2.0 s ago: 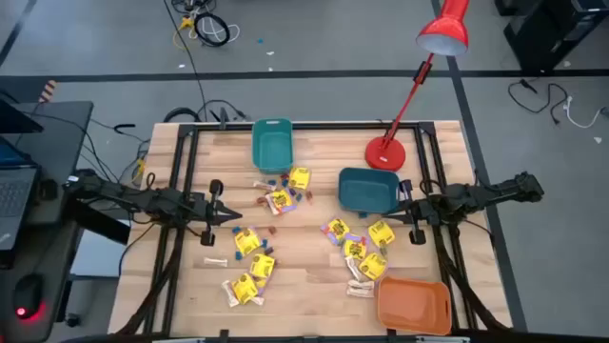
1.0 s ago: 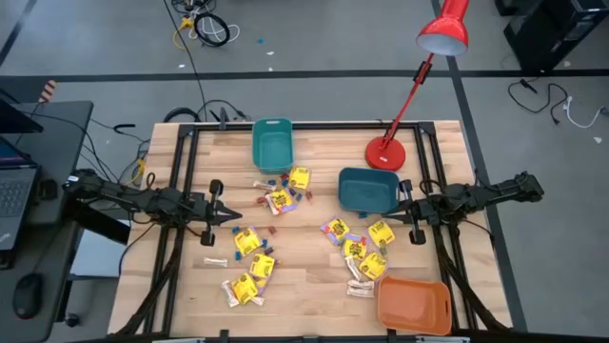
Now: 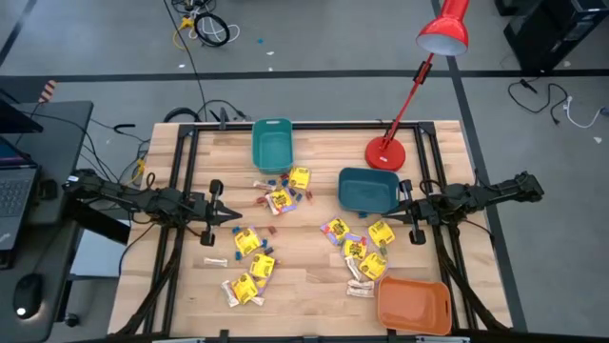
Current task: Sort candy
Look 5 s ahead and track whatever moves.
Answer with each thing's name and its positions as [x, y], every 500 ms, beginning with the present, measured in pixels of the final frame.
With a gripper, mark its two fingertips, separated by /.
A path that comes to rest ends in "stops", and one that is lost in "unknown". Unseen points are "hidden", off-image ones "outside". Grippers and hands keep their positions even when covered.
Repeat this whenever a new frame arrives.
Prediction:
robot's left gripper: [242, 217]/[242, 217] [236, 210]/[236, 210] [224, 201]/[224, 201] [224, 199]/[224, 199] [230, 195]/[230, 196] [246, 198]/[246, 199] [257, 200]/[258, 201] [260, 215]/[260, 216] [241, 236]/[241, 237] [235, 230]/[235, 230] [234, 226]/[234, 227]
robot's right gripper: [381, 217]/[381, 217] [383, 216]/[383, 215] [384, 214]/[384, 213] [390, 198]/[390, 197] [397, 193]/[397, 193] [393, 185]/[393, 185] [370, 180]/[370, 180] [353, 177]/[353, 177] [346, 183]/[346, 183] stops

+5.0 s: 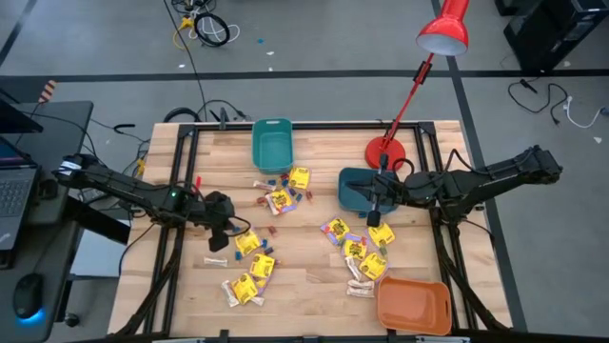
blue wrapped candy: [236, 230] [236, 230] [236, 230] [236, 230] [235, 228] [235, 227] [235, 227] [237, 224] [250, 210] [261, 167] [262, 139]
robot's left gripper: [234, 226]/[234, 227] [231, 222]/[233, 229] [233, 223]/[234, 230] [233, 225]/[235, 232] [233, 223]/[235, 230] [233, 225]/[233, 228] [233, 225]/[234, 228] [234, 226]/[235, 228] [248, 213]/[248, 216] [254, 160]/[256, 164] [258, 138]/[259, 141]

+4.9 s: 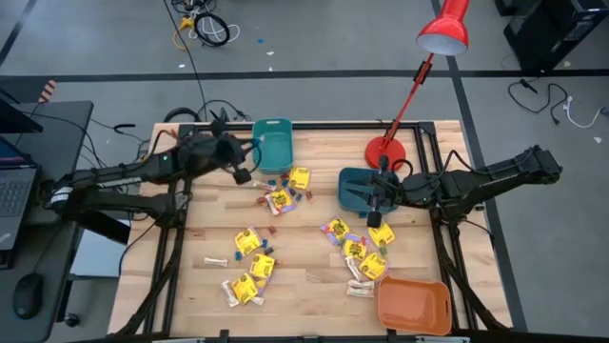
blue wrapped candy: [261, 139] [266, 136] hidden hidden hidden hidden hidden hidden hidden [267, 163] [267, 163]
robot's left gripper: [255, 139]/[257, 143] [265, 135]/[266, 138] [268, 145]/[268, 148] [267, 150]/[268, 153] [266, 151]/[266, 154] [265, 150]/[266, 154] [264, 148]/[266, 154] [257, 150]/[259, 156] [252, 177]/[253, 184] [250, 213]/[249, 220] [262, 203]/[262, 210]

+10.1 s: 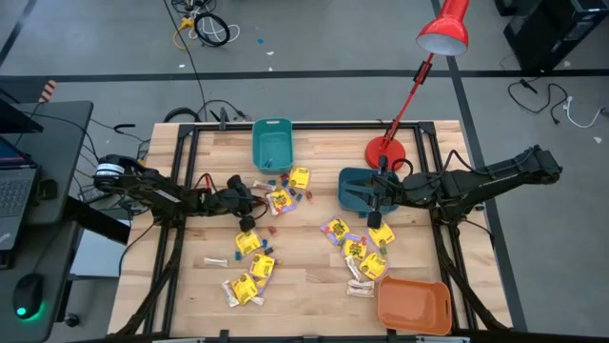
red wrapped candy: [262, 200] [263, 200] [263, 200] [267, 195] [275, 181] [274, 160] [271, 146] [270, 148] [268, 152] [271, 157] [271, 157]
robot's left gripper: [260, 200]/[261, 203] [260, 200]/[261, 203] [261, 199]/[262, 202] [263, 195]/[265, 198] [270, 179]/[272, 183] [273, 158]/[274, 162] [267, 142]/[268, 145] [268, 150]/[269, 153] [264, 152]/[265, 155] [267, 157]/[268, 159] [267, 155]/[268, 159]

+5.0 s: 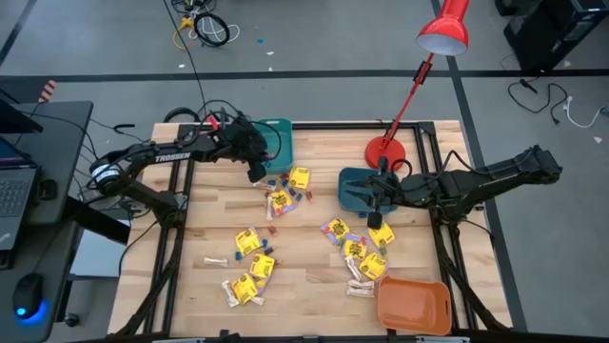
robot's left gripper: [267, 155]/[268, 159] [266, 155]/[268, 159] [266, 154]/[268, 160] [269, 155]/[271, 162] [265, 190]/[264, 198] [263, 223]/[260, 232] [272, 223]/[270, 232] stops

